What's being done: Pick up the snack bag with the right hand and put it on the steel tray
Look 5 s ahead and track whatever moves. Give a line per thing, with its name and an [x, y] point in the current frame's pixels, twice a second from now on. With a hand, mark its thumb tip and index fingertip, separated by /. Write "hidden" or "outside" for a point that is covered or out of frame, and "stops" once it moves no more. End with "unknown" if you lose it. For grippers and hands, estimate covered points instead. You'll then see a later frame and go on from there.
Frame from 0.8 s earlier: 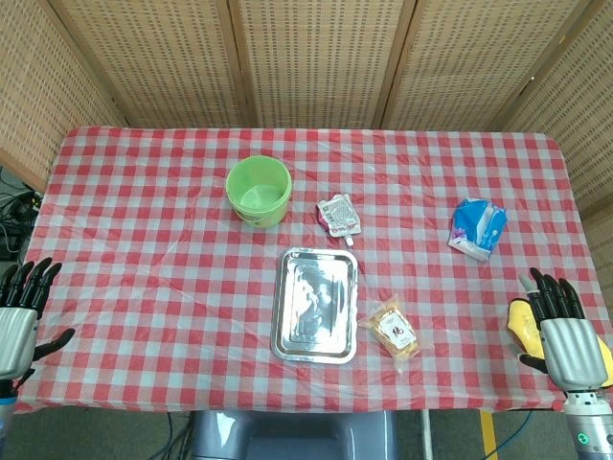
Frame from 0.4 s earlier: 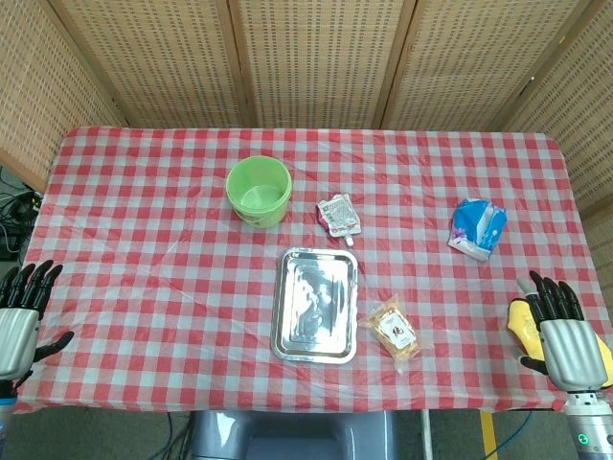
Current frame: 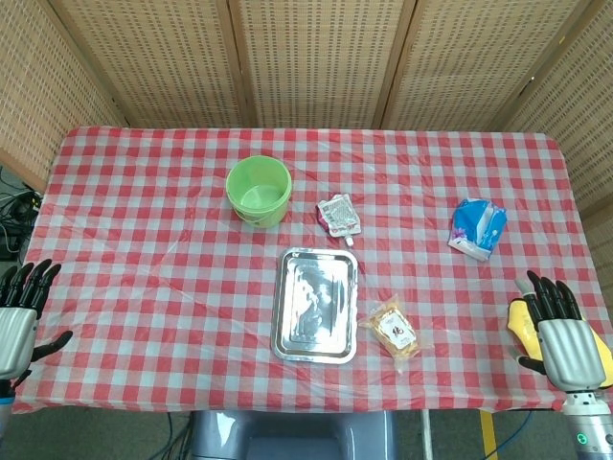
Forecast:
clear snack bag: [395, 332] [395, 332] [395, 332] [395, 332] [395, 332] [395, 333] [395, 337] [390, 338] [374, 327] [349, 314] [318, 302]
right robot hand: [511, 352]/[518, 281] [482, 349]/[477, 281] [448, 349]/[431, 285] [411, 361]/[381, 299] [399, 364]/[364, 304] [398, 362]/[366, 306] [399, 363]/[375, 319] [397, 356]/[377, 317] [384, 346]/[363, 305] [361, 331]/[338, 289] [331, 316]/[304, 273]

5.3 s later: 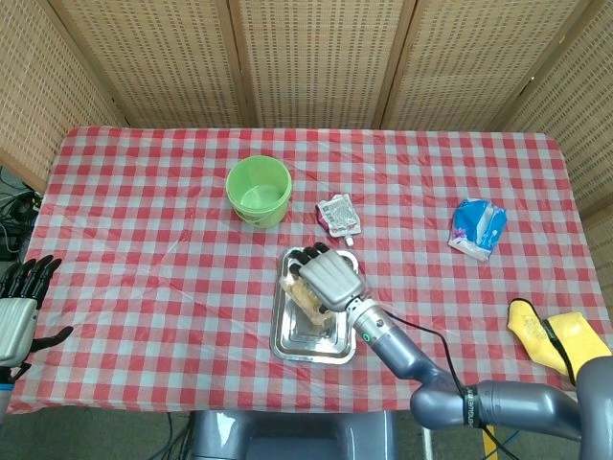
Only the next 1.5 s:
right robot hand: [321, 310]/[291, 269] [369, 312]/[349, 262] [417, 314]/[407, 254] [456, 315]/[453, 248]

